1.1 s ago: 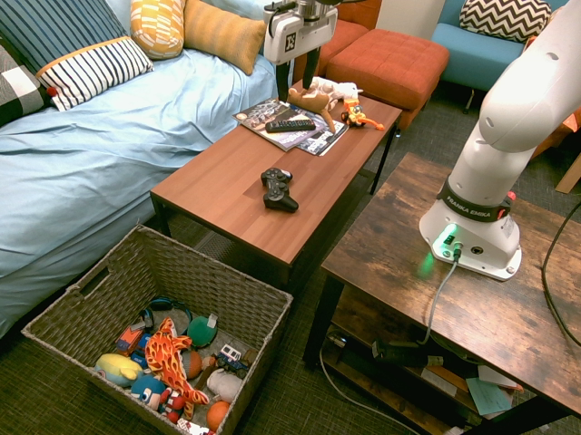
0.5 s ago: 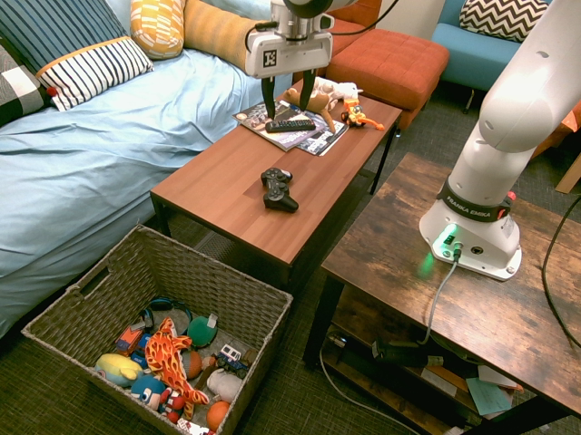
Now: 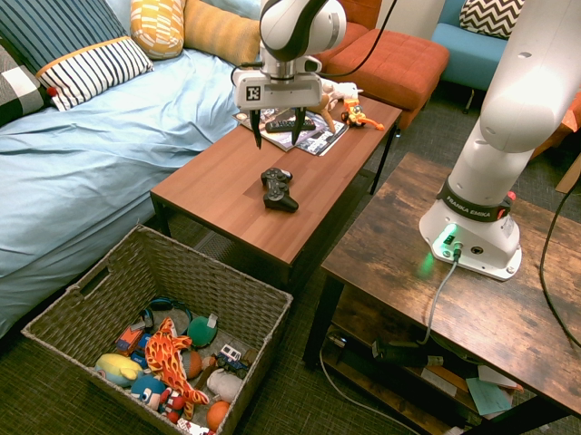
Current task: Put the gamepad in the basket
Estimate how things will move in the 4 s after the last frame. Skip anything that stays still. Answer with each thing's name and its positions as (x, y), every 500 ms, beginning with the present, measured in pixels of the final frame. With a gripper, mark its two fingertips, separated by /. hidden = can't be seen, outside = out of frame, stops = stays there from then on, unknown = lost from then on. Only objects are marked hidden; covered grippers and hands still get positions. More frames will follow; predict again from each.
black gamepad: (279, 189) (279, 189) (279, 189) (264, 180) (250, 170) (234, 165) (196, 216) (173, 272) (169, 315)
gripper: (293, 142)/(262, 145) (292, 167)/(262, 170) (291, 183)/(263, 188) (288, 186)/(261, 190) (274, 184)/(257, 187) (233, 158)/(215, 167) (184, 217)/(167, 233) (180, 264)/(165, 282) (168, 315)/(153, 332)

